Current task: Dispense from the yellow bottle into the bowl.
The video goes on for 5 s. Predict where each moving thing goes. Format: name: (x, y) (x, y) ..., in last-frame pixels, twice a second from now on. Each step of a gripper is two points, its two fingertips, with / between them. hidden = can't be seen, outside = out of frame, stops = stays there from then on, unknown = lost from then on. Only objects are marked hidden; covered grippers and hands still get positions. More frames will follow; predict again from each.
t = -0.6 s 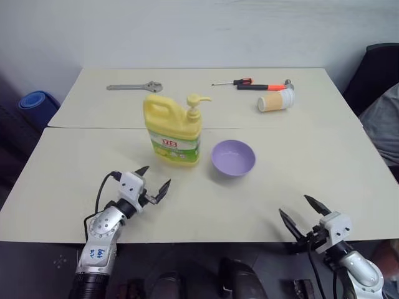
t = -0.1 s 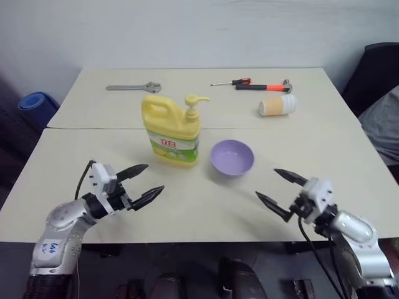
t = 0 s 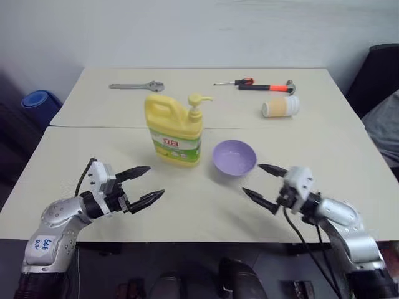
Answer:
purple bowl: (233, 158) (231, 158) (229, 156) (227, 154) (232, 153) (235, 147) (228, 123) (222, 114) (216, 105) stops
left gripper: (151, 168)/(165, 190) (155, 167)/(169, 191) (158, 164)/(172, 190) (159, 158)/(173, 185) (160, 156)/(174, 183) (162, 130)/(175, 155) (180, 63)/(188, 77) (190, 71)/(195, 80) (201, 80)/(203, 82) (199, 81)/(201, 83) (197, 80)/(199, 82)
right gripper: (242, 188)/(257, 165) (226, 179)/(235, 167) (213, 172)/(216, 167) (213, 170)/(216, 165) (217, 172)/(222, 166) (223, 165)/(229, 158) (223, 148)/(228, 138) (217, 138)/(222, 129) (210, 129)/(215, 119) stops

